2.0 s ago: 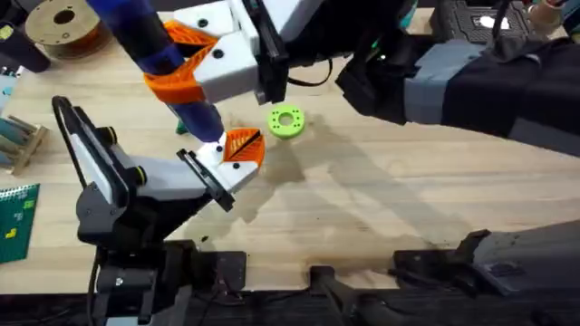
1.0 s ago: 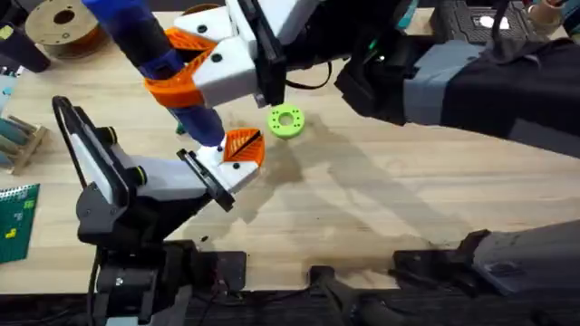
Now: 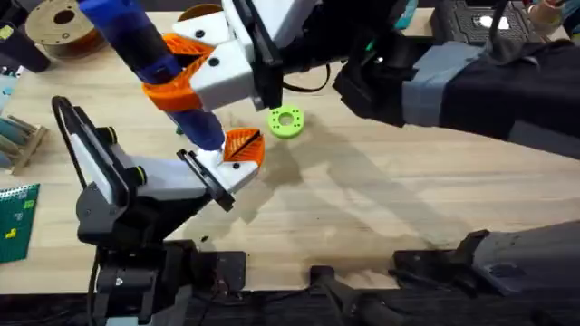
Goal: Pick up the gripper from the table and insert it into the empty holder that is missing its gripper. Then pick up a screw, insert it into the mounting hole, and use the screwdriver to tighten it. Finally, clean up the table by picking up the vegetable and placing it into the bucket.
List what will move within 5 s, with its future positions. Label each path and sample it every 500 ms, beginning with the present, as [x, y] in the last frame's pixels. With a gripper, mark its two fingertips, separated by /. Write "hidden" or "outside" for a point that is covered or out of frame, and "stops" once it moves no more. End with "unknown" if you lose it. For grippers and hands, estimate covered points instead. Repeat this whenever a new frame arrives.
blue electric screwdriver: [156, 67] [151, 64] [151, 63] [151, 62] [155, 57] stops
right gripper: [143, 86]/[145, 46] [138, 81]/[142, 42] [138, 81]/[142, 42] [137, 79]/[143, 41] [140, 73]/[146, 35] stops

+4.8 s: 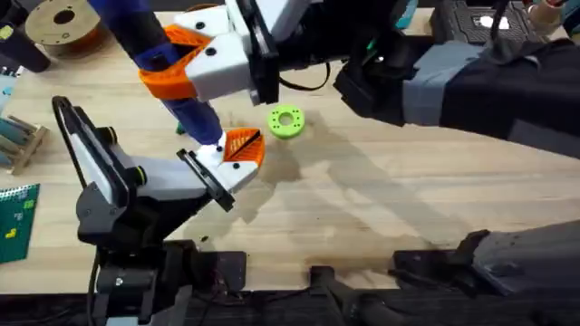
blue electric screwdriver: [154, 57] [155, 58] [155, 58] [140, 31] [149, 31] [234, 24] [334, 31] [392, 29] [387, 49] [381, 69] [377, 81]
right gripper: [140, 72]/[146, 34] [140, 72]/[148, 35] [140, 72]/[148, 35] [114, 43]/[122, 7] [111, 31]/[125, 0] [204, 7]/[221, 0] [310, 25]/[324, 10] [368, 32]/[379, 15] [371, 61]/[375, 41] [369, 82]/[368, 62] [368, 98]/[364, 74]

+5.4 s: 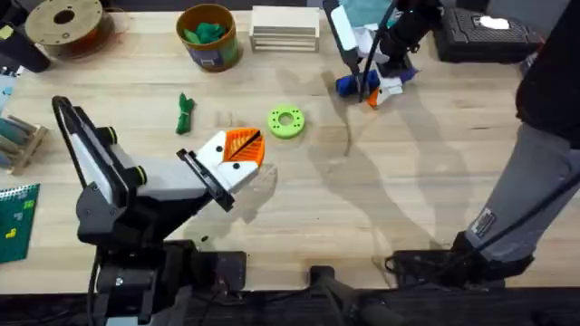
left gripper: [258, 129]/[262, 134] [258, 129]/[262, 134] [258, 129]/[262, 134] [252, 124]/[270, 142] [236, 114]/[277, 147] [188, 110]/[242, 120] [137, 96]/[205, 98] [129, 87]/[197, 90] [163, 105]/[212, 106] [171, 110]/[202, 110] [180, 114]/[191, 115]
right gripper: [371, 106]/[362, 69] [381, 82]/[384, 35] [403, 57]/[413, 10] [440, 41]/[444, 11] [459, 39]/[457, 21] stops

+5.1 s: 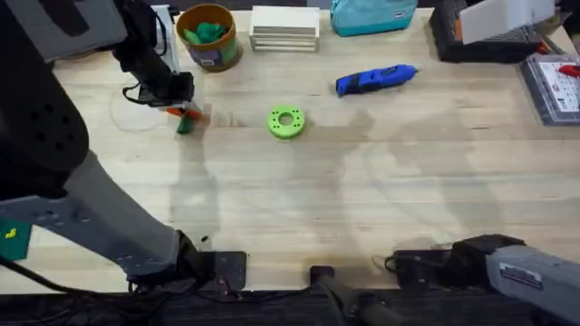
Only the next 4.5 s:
green toy vegetable: [186, 114] hidden hidden hidden [197, 14] [196, 17] [194, 20] [193, 23] [197, 19] [199, 16]
left gripper: [181, 115]/[189, 116] outside outside outside [192, 14]/[201, 15] [191, 16]/[200, 17] [189, 20]/[199, 21] [185, 22]/[201, 24] outside outside

